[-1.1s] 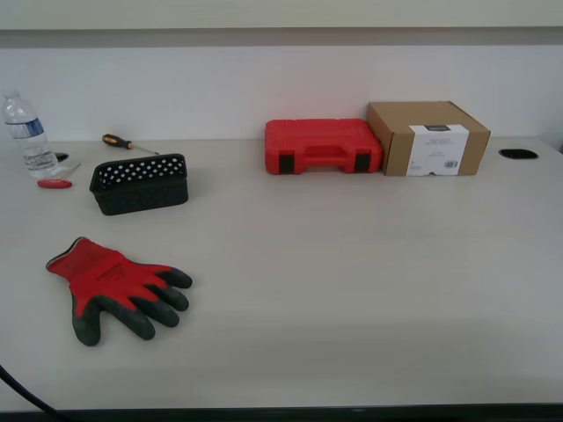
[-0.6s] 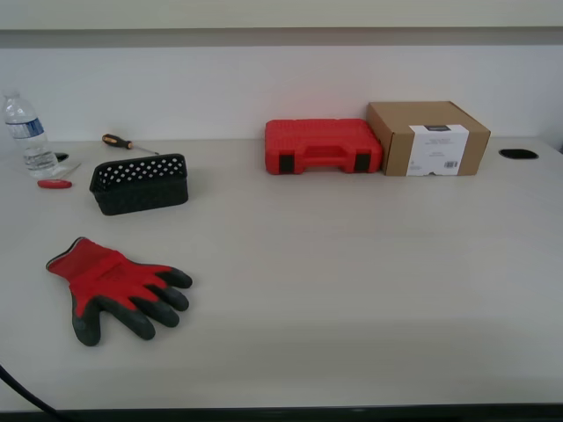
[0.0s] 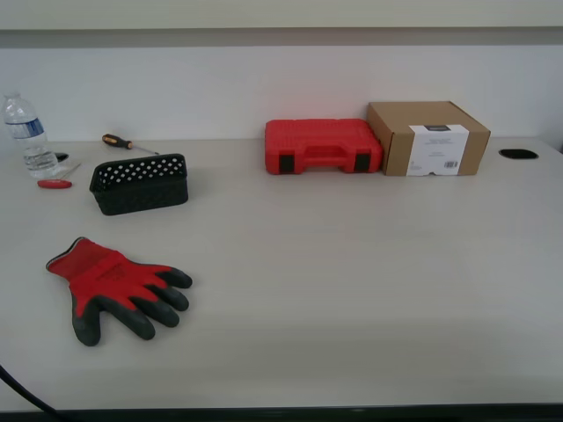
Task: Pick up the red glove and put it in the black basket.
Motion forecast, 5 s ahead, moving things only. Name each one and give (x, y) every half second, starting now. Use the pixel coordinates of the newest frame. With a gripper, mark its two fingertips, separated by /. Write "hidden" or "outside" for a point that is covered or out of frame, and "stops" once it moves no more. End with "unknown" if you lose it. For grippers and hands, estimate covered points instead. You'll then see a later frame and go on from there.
red and black work glove: (119, 289) (119, 289) (119, 289) (119, 289) (119, 289) (119, 289) (118, 290) (117, 292) (127, 271) stops
robot's left gripper: outside outside (49, 126)/(94, 117) (53, 163)/(84, 156) (60, 194)/(102, 191) (93, 233)/(129, 232) (104, 263)/(127, 264) (118, 276)/(123, 276) (122, 218)/(122, 218) (118, 174)/(118, 174) (84, 235)/(127, 236)

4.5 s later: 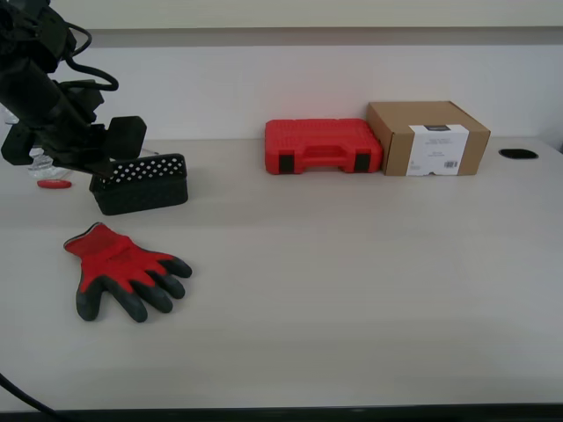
red and black work glove: (128, 271) (128, 269) (128, 268) (128, 268) (125, 166) (128, 91) (116, 90) (131, 165) stops
robot's left gripper: (117, 175)/(118, 175) (87, 241)/(127, 241) (105, 275)/(136, 274) (120, 271)/(120, 271) (116, 156)/(116, 156) (129, 82)/(129, 82) (113, 78)/(116, 78) (109, 64)/(119, 64) (84, 37)/(126, 36) outside outside

